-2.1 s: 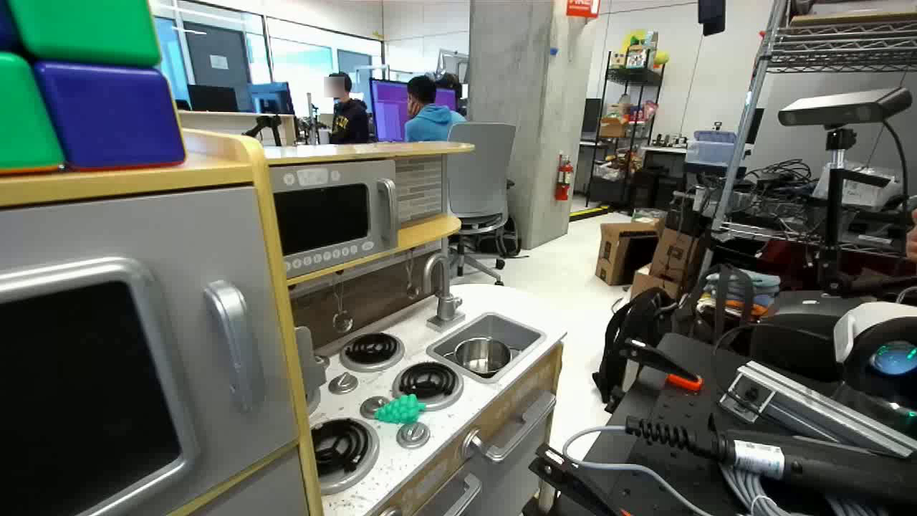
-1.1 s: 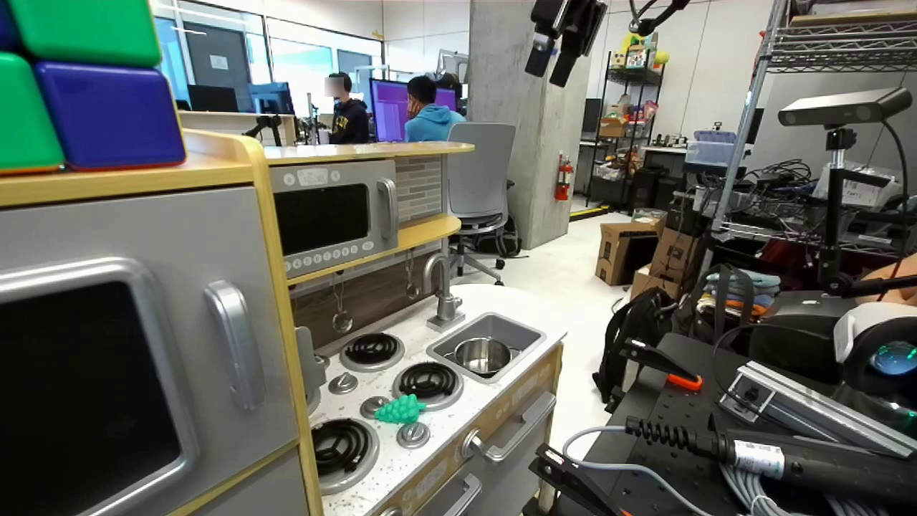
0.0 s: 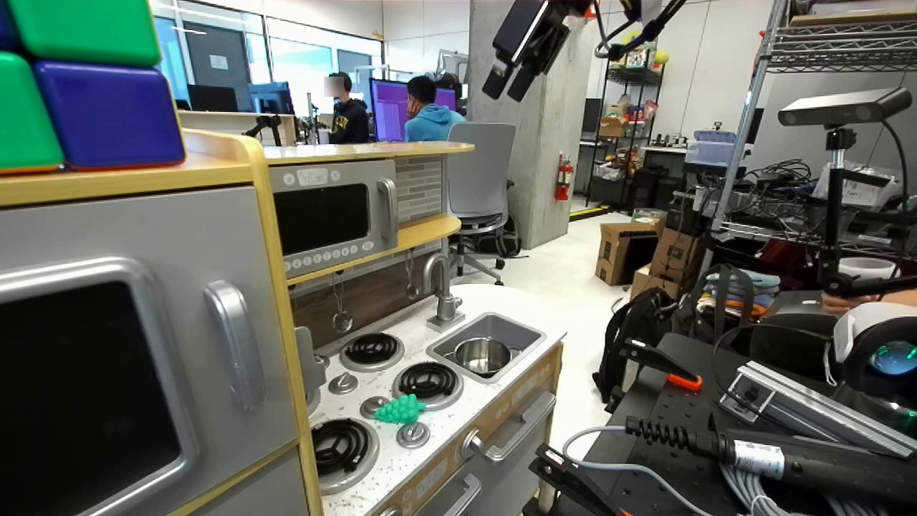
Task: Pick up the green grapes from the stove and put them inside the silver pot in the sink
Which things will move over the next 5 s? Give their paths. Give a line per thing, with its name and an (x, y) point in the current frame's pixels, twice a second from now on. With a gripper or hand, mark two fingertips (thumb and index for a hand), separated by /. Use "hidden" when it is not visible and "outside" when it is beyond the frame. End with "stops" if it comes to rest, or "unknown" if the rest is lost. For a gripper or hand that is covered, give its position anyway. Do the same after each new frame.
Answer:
human hand: (835, 285)/(824, 300) (812, 304)/(823, 326) (802, 310)/(826, 336) (863, 241)/(850, 261) outside (910, 291)/(897, 300) (899, 281)/(886, 292) (879, 262)/(867, 278) (864, 248)/(851, 267) (882, 267)/(865, 278) (897, 265)/(881, 280)
gripper: (514, 98)/(492, 96) (470, 199)/(452, 214) (446, 225)/(446, 243) (443, 229)/(446, 246) (429, 274)/(429, 298) (407, 309)/(401, 337) (405, 330)/(399, 361) (405, 332)/(399, 362) (411, 353)/(401, 382) (420, 369)/(422, 401) (400, 384)/(403, 421)

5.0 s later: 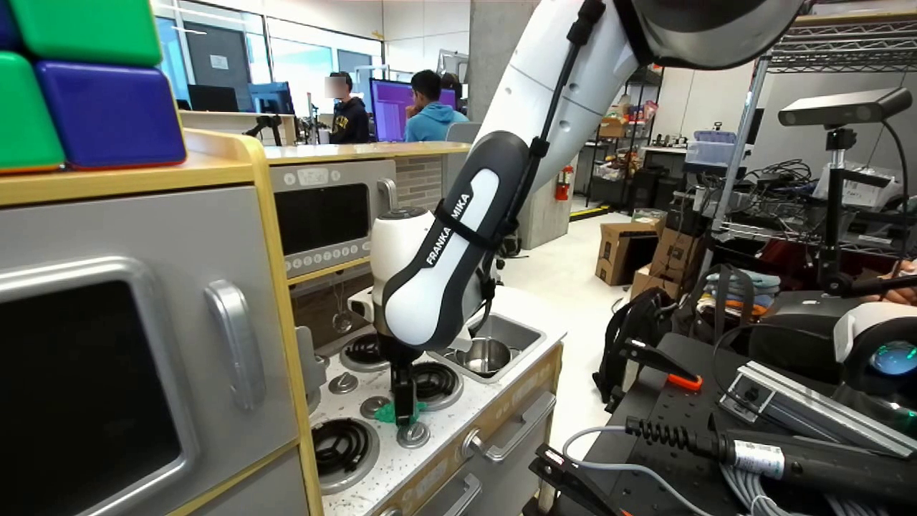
green toy grapes: (400, 410) (391, 403) (391, 386) (425, 358) (440, 351) (463, 334) (474, 350) (482, 357) (488, 360) (484, 361) (480, 362)
human hand: (897, 265)/(881, 280) (898, 253)/(880, 267) (891, 229)/(863, 252) (887, 259)/(873, 271) (875, 248)/(863, 268) (884, 250)/(871, 269) (897, 264)/(885, 274) (908, 264)/(898, 275) outside outside outside
gripper: (400, 384)/(403, 421) (398, 388)/(399, 412) (391, 384)/(390, 400) (432, 359)/(428, 372) (447, 355)/(438, 366) (472, 333)/(462, 342) (480, 358)/(470, 367) (487, 359)/(476, 367) (497, 364)/(485, 374) (501, 349)/(480, 367) (483, 330)/(461, 347)

